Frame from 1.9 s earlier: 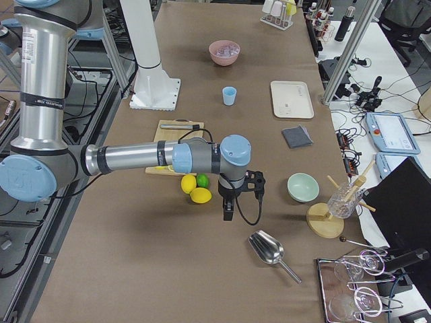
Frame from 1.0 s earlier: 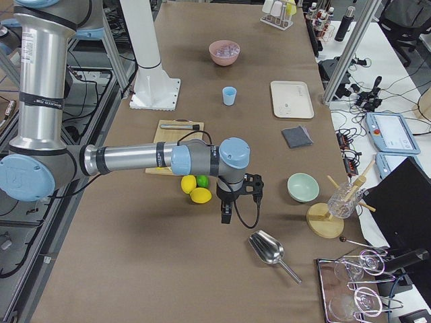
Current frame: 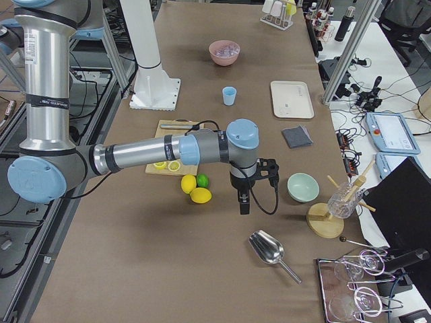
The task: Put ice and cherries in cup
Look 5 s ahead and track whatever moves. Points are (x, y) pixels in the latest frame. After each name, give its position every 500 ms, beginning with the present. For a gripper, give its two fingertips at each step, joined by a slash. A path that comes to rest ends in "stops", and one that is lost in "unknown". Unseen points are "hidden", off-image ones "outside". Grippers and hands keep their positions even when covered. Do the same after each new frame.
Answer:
robot's left gripper: outside outside outside/(248, 3) (247, 19)/(244, 23) (239, 35)/(237, 40) (235, 46)/(232, 54) (235, 49)/(229, 56) (237, 49)/(231, 55) (239, 47)/(233, 52) (240, 47)/(235, 53) (238, 49)/(232, 55)
robot's right gripper: (242, 191)/(244, 213) (244, 186)/(247, 207) (245, 178)/(249, 200) stops

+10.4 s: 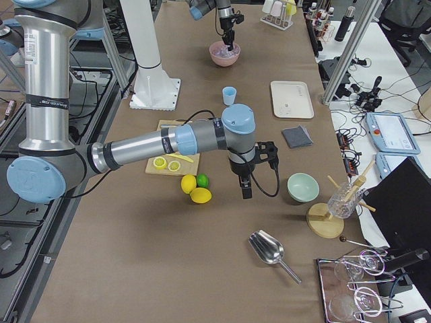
clear ice cube: (230, 52) (232, 65) hidden hidden hidden hidden hidden hidden hidden hidden hidden
robot's left gripper: (231, 51)/(230, 53) (236, 63)/(235, 64) (234, 77)/(234, 78) (232, 82)/(232, 83) (229, 82)/(228, 84) (228, 74)/(226, 77) (227, 55)/(225, 60) (231, 48)/(226, 55) (232, 48)/(226, 55) (232, 50)/(226, 56) (232, 52)/(227, 57)

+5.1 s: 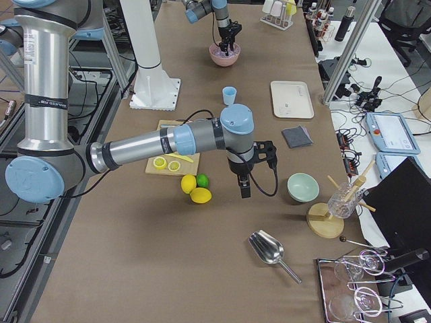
clear ice cube: (231, 54) (231, 54) (231, 54) (231, 53) (231, 53) (230, 63) (229, 75) (228, 85) hidden hidden hidden
robot's left gripper: (232, 52)/(227, 57) (233, 52)/(228, 57) (232, 53)/(229, 57) (232, 54)/(230, 56) (232, 52)/(230, 54) (235, 64)/(234, 65) (234, 77)/(233, 78) (229, 85)/(229, 86) (228, 87)/(228, 88) (227, 83)/(227, 87) (225, 74)/(224, 78)

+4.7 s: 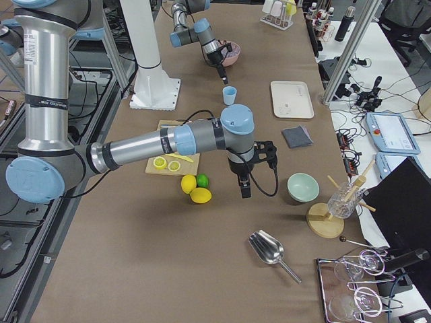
robot's left gripper: (227, 81)/(227, 85) (224, 69)/(221, 74) (228, 55)/(226, 61) (233, 46)/(233, 52) (235, 46)/(234, 53) (234, 48)/(233, 56) stops

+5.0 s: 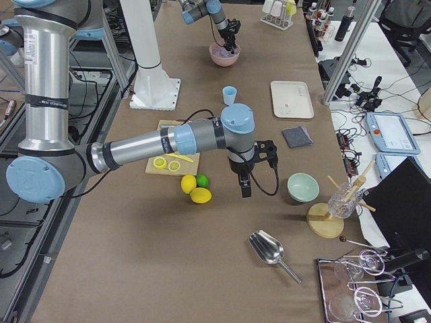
robot's left gripper: (235, 50)/(233, 55) (234, 50)/(231, 56) (233, 51)/(231, 56) (233, 53)/(231, 57) (232, 54)/(232, 55) (232, 52)/(232, 53) (237, 42)/(235, 47) (236, 34)/(230, 43) (233, 37)/(223, 44) (228, 42)/(220, 47) (225, 43)/(218, 48)

